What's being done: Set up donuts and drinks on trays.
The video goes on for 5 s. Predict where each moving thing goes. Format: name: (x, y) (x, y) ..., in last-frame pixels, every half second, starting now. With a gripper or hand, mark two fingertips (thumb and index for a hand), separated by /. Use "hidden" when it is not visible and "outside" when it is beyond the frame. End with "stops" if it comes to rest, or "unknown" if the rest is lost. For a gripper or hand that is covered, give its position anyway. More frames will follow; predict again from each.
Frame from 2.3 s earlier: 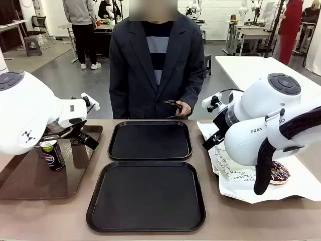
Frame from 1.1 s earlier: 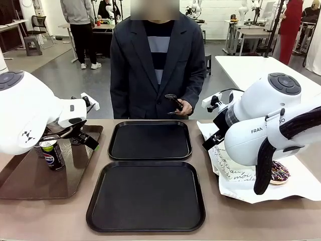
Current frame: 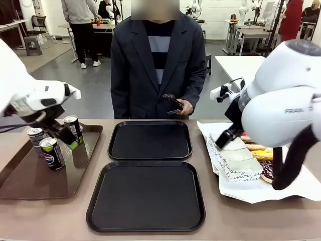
red glazed donut: (247, 136) (247, 136) (247, 136) (247, 136) (247, 136) (247, 136) (247, 136) (247, 136) (247, 136) (252, 123) (254, 111)
metal tongs: (176, 104) (176, 104) (176, 104) (177, 104) (178, 104) (179, 103) (202, 103) (256, 114) (255, 122) (254, 115) (249, 109)
hand on the right: (178, 100)/(177, 111) (178, 100)/(178, 111) (178, 99)/(177, 111) (179, 99)/(177, 111) (180, 99)/(178, 112) (181, 99)/(180, 112) (202, 98)/(206, 109) (249, 105)/(260, 110) (252, 115)/(262, 119) (249, 109)/(259, 111) (243, 104)/(251, 106)
robot's left gripper: (75, 147)/(58, 137) (59, 146)/(42, 135) (57, 141)/(40, 137) (24, 119)/(17, 134) outside outside outside outside outside outside outside
robot's right gripper: (235, 135)/(218, 148) (254, 155)/(237, 171) (252, 147)/(235, 156) (289, 143)/(283, 132) outside outside stops

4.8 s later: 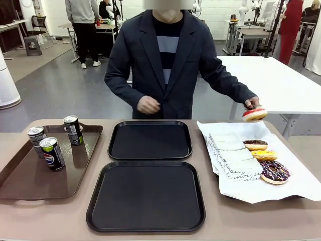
red glazed donut: (255, 115) (248, 107) (235, 103) (181, 101) (151, 105) (149, 109) (155, 131) (166, 164) (172, 188) (173, 194) (173, 194)
white paper box with script: (227, 142) (219, 136) (199, 120) (156, 116) (149, 114) (150, 116) (158, 140) (168, 173) (173, 195) (173, 199) (173, 199)
metal tongs: (253, 110) (243, 107) (233, 103) (195, 100) (175, 101) (182, 99) (189, 96) (190, 95) (191, 96) (189, 97) (183, 97)
hand on the left: (160, 104)/(159, 109) (193, 118)/(196, 127) (188, 116)/(191, 127) (147, 108)/(147, 117) (140, 105)/(140, 113) (139, 108)/(140, 115) (144, 130)/(146, 139) (154, 160)/(154, 172) (158, 178)/(156, 193) (146, 151)/(142, 162) (132, 104)/(129, 108)
hand on the right: (247, 105)/(257, 107) (237, 103)/(245, 106) (228, 101)/(235, 106) (199, 98)/(202, 105) (183, 97)/(183, 104) (183, 100)/(180, 107) (186, 99)/(181, 107) (187, 97)/(182, 106) (188, 96)/(183, 106) (187, 98)/(181, 107) (182, 101)/(176, 109)
robot's left gripper: outside (22, 114)/outside (45, 128)/(18, 133) (64, 135)/(36, 137) (65, 135)/(37, 138) (65, 135)/(37, 137) (63, 141)/(36, 142) (60, 145)/(33, 147) (63, 152)/(36, 153) (63, 152)/(39, 154) (56, 152)/(48, 153)

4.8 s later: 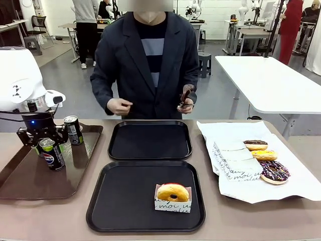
black Pepsi can: (52, 154) (50, 151) (43, 143) (43, 143) (61, 150) (87, 160) (104, 166) (115, 168) (128, 167) (129, 168) (125, 170)
chocolate glazed donut: (255, 146) (255, 146) (255, 146) (255, 146) (255, 146) (255, 146) (256, 139) (256, 127) (248, 108) (236, 96) (232, 93)
white paper box with script: (232, 151) (232, 151) (232, 151) (232, 151) (232, 151) (232, 151) (231, 151) (230, 151) (229, 151) (229, 151) (219, 140)
metal tongs: (186, 97) (178, 96) (175, 95) (178, 95) (199, 100) (243, 117) (260, 122) (257, 118) (244, 107) (231, 100) (228, 98)
hand on the left: (132, 104)/(129, 108) outside outside outside outside outside outside outside (171, 101)/(172, 106) (208, 132)/(206, 139) (209, 129)/(210, 139)
hand on the right: (185, 101)/(179, 109) (178, 100)/(172, 109) (175, 99)/(169, 108) (178, 99)/(173, 108) (199, 99)/(199, 110) (239, 111)/(247, 117) (255, 115)/(265, 118) (252, 112)/(261, 115) (239, 104)/(246, 108) (227, 98)/(229, 105) (224, 97)/(224, 104)
robot's left gripper: (58, 153)/(45, 154) (54, 150)/(49, 151) (56, 138)/(38, 138) (53, 140)/(34, 141) (69, 145)/(51, 145) (104, 165)/(87, 160) (107, 166)/(91, 161) (115, 168)/(100, 163) (138, 166)/(123, 162) (140, 168)/(125, 164) (136, 170)/(120, 166)

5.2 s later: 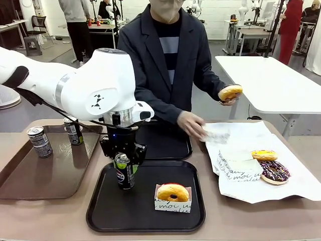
chocolate glazed donut: (230, 92) (204, 88) (172, 91) (154, 99) (155, 107) (163, 130) (171, 152) (178, 170) stops
white paper box with script: (215, 135) (169, 113) (152, 109) (152, 109) (154, 113) (162, 135) (170, 158) (176, 175) stops
metal tongs: (228, 97) (210, 94) (189, 94) (181, 92) (188, 85) (194, 86) (199, 87) (201, 87) (188, 87) (179, 86) (185, 88)
hand on the left: (205, 124)/(207, 135) (161, 104)/(160, 111) (142, 98)/(141, 105) (141, 97)/(141, 105) (144, 102)/(144, 109) (144, 112)/(144, 119) (145, 122)/(144, 128) (145, 130)/(144, 136) outside outside outside
hand on the right: (224, 97)/(223, 103) (212, 94)/(211, 102) (195, 91)/(195, 99) (189, 92)/(187, 99) (194, 93)/(189, 102) (197, 93)/(191, 102) (199, 94)/(194, 103) (199, 95)/(193, 103) (189, 96)/(182, 104) (181, 95)/(174, 103) (187, 96)/(180, 105)
robot's left gripper: (135, 171)/(120, 167) (132, 174)/(116, 170) (136, 173)/(112, 166) (136, 167)/(109, 160) (114, 166)/(83, 158) (115, 168)/(85, 160) (113, 157)/(82, 153) (71, 111)/(55, 128) (36, 105)/(30, 129) (14, 113)/(8, 137) (9, 112)/outside

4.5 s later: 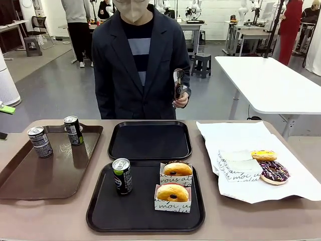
yellow glazed donut: (264, 156) (264, 156) (264, 156) (264, 156) (264, 156) (263, 156) (262, 148) (261, 128) (239, 120) (231, 116) (229, 108)
metal tongs: (179, 86) (185, 88) (191, 90) (217, 97) (264, 115) (284, 132) (278, 130) (267, 117) (236, 115) (228, 113) (225, 109)
hand on the left: outside outside outside outside outside outside outside outside (145, 111)/(142, 115) (179, 119)/(176, 124) (222, 151)/(221, 163)
hand on the right: (181, 95)/(174, 103) (187, 96)/(180, 105) (193, 98)/(187, 106) (218, 99)/(219, 108) (265, 107)/(277, 115) (285, 120)/(297, 128) (278, 119)/(288, 127) (263, 109)/(275, 112) (231, 111)/(238, 112) (222, 109)/(228, 111) (218, 104)/(222, 110)
robot's left gripper: (14, 113)/(8, 137) (9, 112)/outside (9, 114)/outside (26, 97)/(11, 115) (37, 106)/(18, 120) (41, 118)/(21, 130) (40, 120)/(19, 131) (46, 128)/(21, 133) (50, 130)/(26, 134) (51, 137)/(26, 140) (50, 140)/(25, 143)

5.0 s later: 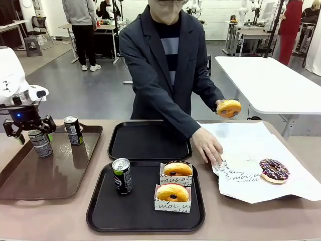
black Pepsi can: (40, 142) (39, 142) (39, 142) (34, 138) (27, 132) (23, 128) (32, 125) (63, 122) (106, 124) (80, 132) (65, 137)
yellow glazed donut: (229, 108) (218, 106) (207, 103) (188, 101) (164, 101) (150, 102) (148, 104) (151, 112) (164, 132) (169, 141) (170, 143)
white paper box with script: (235, 161) (195, 141) (154, 122) (141, 113) (147, 113) (150, 111) (149, 110) (153, 118) (167, 138) (172, 146) (172, 147)
metal tongs: (225, 109) (216, 106) (207, 104) (195, 101) (182, 98) (173, 95) (180, 93) (192, 92) (195, 92) (196, 92) (191, 93)
hand on the left: (222, 151)/(221, 163) (184, 132)/(182, 143) (147, 112)/(143, 123) (134, 103)/(131, 114) (138, 102)/(137, 112) (140, 100)/(140, 110) (139, 100)/(139, 110) (142, 108)/(144, 118) (154, 129)/(158, 139) (159, 137)/(161, 148) outside
hand on the right: (218, 104)/(222, 110) (211, 104)/(214, 111) (205, 104)/(206, 111) (196, 101)/(197, 108) (186, 95)/(187, 101) (180, 92)/(181, 98) (185, 95)/(184, 102) (193, 99)/(188, 107) (196, 99)/(190, 107) (196, 98)/(191, 107) (192, 98)/(187, 107)
robot's left gripper: (50, 140)/(25, 143) (48, 141)/(29, 143) (44, 142)/(36, 142) (47, 140)/(32, 142) (39, 140)/(22, 142) (34, 121)/(15, 123) (34, 124)/(15, 126) (80, 118)/(62, 117) (119, 122)/(104, 120) (101, 131)/(86, 128) (53, 141)/(37, 138)

